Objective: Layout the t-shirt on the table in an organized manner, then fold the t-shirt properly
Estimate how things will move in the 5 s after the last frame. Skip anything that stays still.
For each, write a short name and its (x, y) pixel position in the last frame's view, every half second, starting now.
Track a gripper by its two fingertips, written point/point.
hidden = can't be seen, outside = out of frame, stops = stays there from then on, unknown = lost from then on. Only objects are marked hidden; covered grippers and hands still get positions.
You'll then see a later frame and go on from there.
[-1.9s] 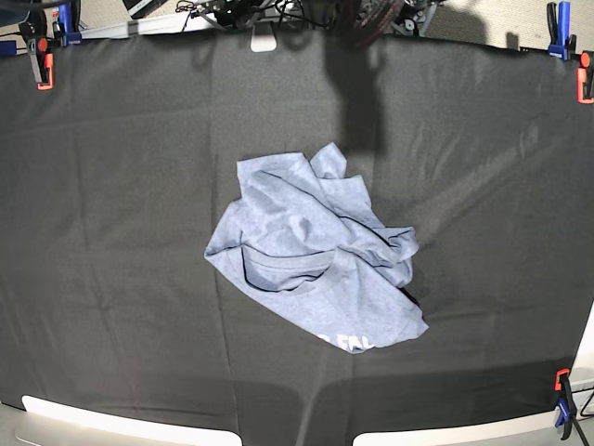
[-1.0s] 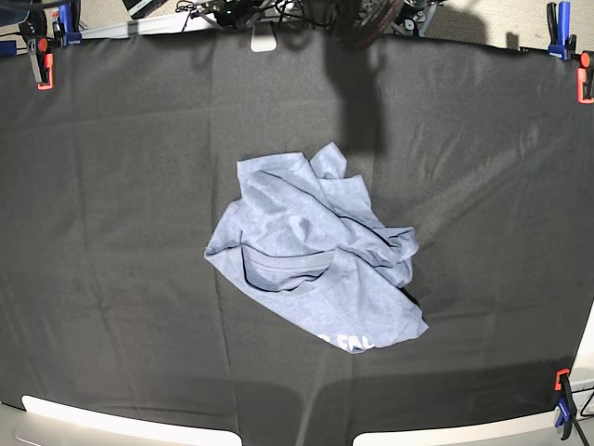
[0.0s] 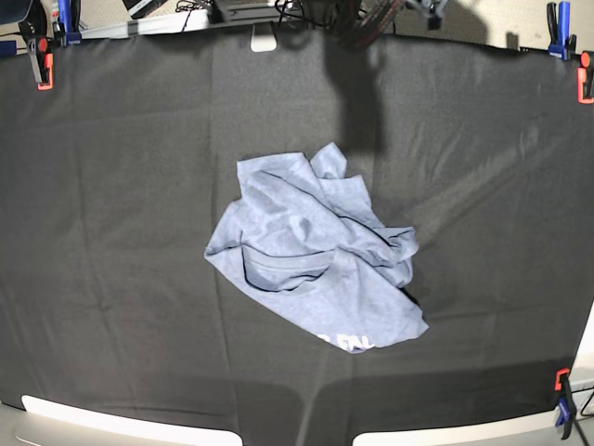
light blue t-shirt: (317, 253) (317, 253) (317, 253) (317, 253) (317, 253) (317, 253) (317, 253) (315, 259) (300, 275) (271, 317) (270, 311)
robot's left gripper: (410, 2)/(399, 2) (451, 4)/(439, 3) (496, 84)/(481, 81) (506, 162)/(491, 158) stops
robot's right gripper: outside outside (184, 68)/(170, 75) (199, 204)/(167, 221) (306, 273)/(283, 297) (355, 275)/(340, 300) (352, 256)/(340, 279) (340, 311)/(339, 314) (328, 361)/(326, 363) (235, 441)/(233, 442) (243, 444)/outside

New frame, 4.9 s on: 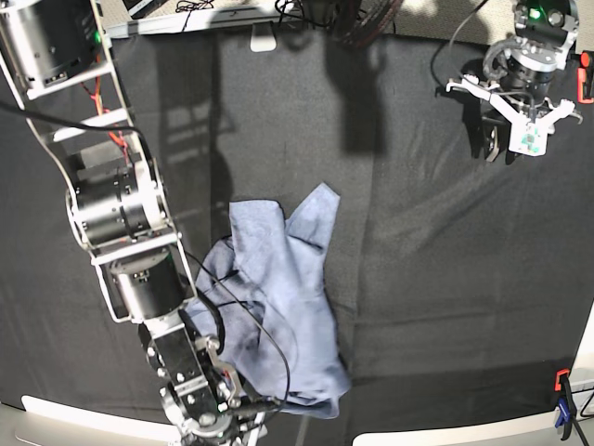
light blue t-shirt: (269, 311) (271, 311) (271, 311) (271, 311) (271, 311) (275, 310) (369, 286) (392, 278) stops
robot's left gripper: (506, 158)/(490, 155) (503, 159)/(488, 156) (453, 200)/(434, 192) (352, 236)/(334, 227) (320, 263)/(303, 257) (336, 267)/(335, 267) (508, 305)/(507, 305) (493, 291)/(492, 291) (495, 288)/(494, 287) (505, 289)/(504, 288) (505, 289)/(504, 289)
robot's right gripper: (242, 441)/outside (244, 398)/(221, 406) (201, 385)/(179, 393) (163, 298)/(141, 306) (136, 240)/(113, 245) (142, 240)/(118, 245) (142, 241)/(119, 246) (254, 235)/(230, 241) (318, 214)/(294, 220) (329, 220)/(304, 227) (328, 231)/(327, 231)

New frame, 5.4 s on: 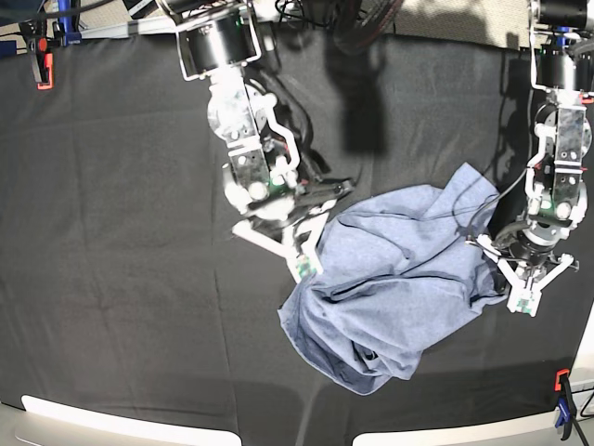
light blue t-shirt: (392, 277) (392, 277) (392, 277) (392, 277) (391, 277) (387, 273) (370, 261) stops
robot's left gripper: (505, 289)/(504, 289) (505, 288)/(504, 287) (505, 288)/(504, 288) (505, 290)/(504, 290) (505, 290)/(504, 290) (518, 271)/(517, 271) (506, 208)/(505, 208) stops
robot's right gripper: (314, 236)/(313, 236) (285, 227)/(283, 227) (317, 215)/(294, 218) (356, 216)/(334, 222) (353, 233)/(351, 234) (280, 220)/(279, 221) (134, 214)/(133, 214) (250, 209)/(226, 215) (283, 211)/(259, 215) (303, 221)/(279, 224) (329, 221)/(307, 223)

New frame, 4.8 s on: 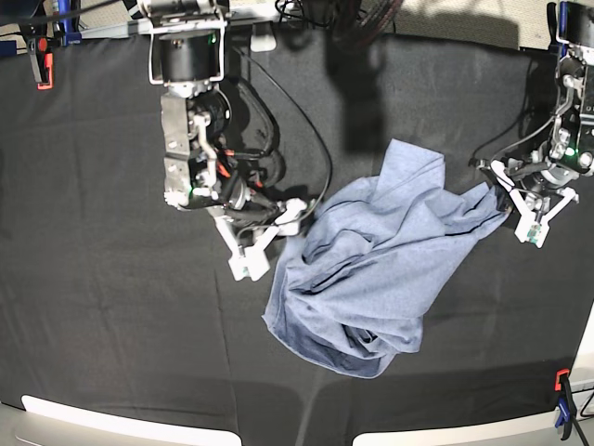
light blue t-shirt: (372, 261) (371, 261) (372, 262) (371, 259) (309, 222) (213, 196) stops
robot's left gripper: (506, 208)/(505, 208) (505, 209)/(505, 209) (505, 209)/(505, 208) (506, 205)/(505, 205) (496, 191)/(496, 191) (471, 205)/(463, 200) (321, 222)/(307, 207) (228, 167)/(218, 152) (264, 195)/(264, 195) (357, 225)/(349, 218) (233, 196)/(218, 172)
robot's right gripper: (323, 226)/(301, 228) (323, 226)/(301, 228) (334, 246)/(318, 246) (286, 220)/(284, 221) (167, 190)/(166, 190) (134, 183)/(132, 184) stops

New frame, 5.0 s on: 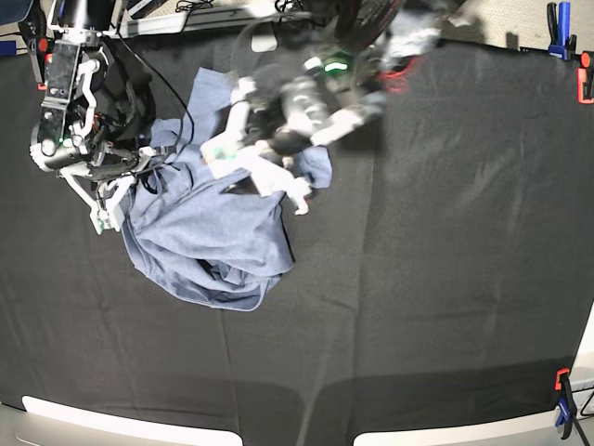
light blue t-shirt: (214, 196) (214, 196) (233, 209) (252, 221) (264, 229) (264, 229) (264, 228) (267, 229) (283, 232) (294, 231) (306, 230)
robot's left gripper: (233, 196)/(218, 172) (245, 193)/(233, 171) (267, 213)/(266, 212) (406, 253)/(405, 252) (505, 218)/(505, 218) (383, 252)/(359, 239) (335, 275)/(312, 262) (345, 263)/(341, 261) (473, 299)/(469, 298) (499, 298)/(485, 297) (455, 247)/(441, 233)

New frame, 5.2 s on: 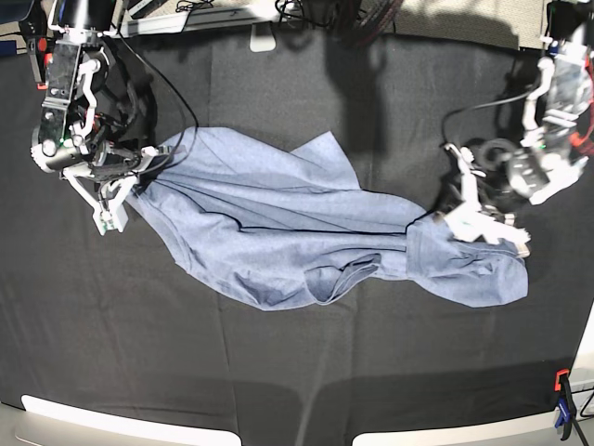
light blue t-shirt: (311, 230) (310, 231) (309, 232) (320, 241) (330, 249) (330, 249) (330, 249) (329, 246) (328, 243) (314, 227) (303, 216)
robot's left gripper: (449, 236)/(438, 220) (444, 225)/(443, 223) (480, 350)/(479, 349) (488, 430)/(488, 429) (487, 427)/(465, 424) (532, 362)/(512, 359) (552, 268)/(534, 272) (514, 262)/(501, 265) (523, 232)/(522, 232) (550, 184)/(550, 184) (560, 164)/(560, 164)
robot's right gripper: (137, 183)/(136, 183) (137, 181)/(136, 182) (137, 181)/(136, 182) (137, 181)/(136, 182) (137, 181)/(136, 182) (137, 182)/(136, 183) (137, 182)/(136, 182) (137, 182)/(136, 182) (135, 182)/(134, 182) (67, 183)/(65, 183) (84, 194)/(72, 197)

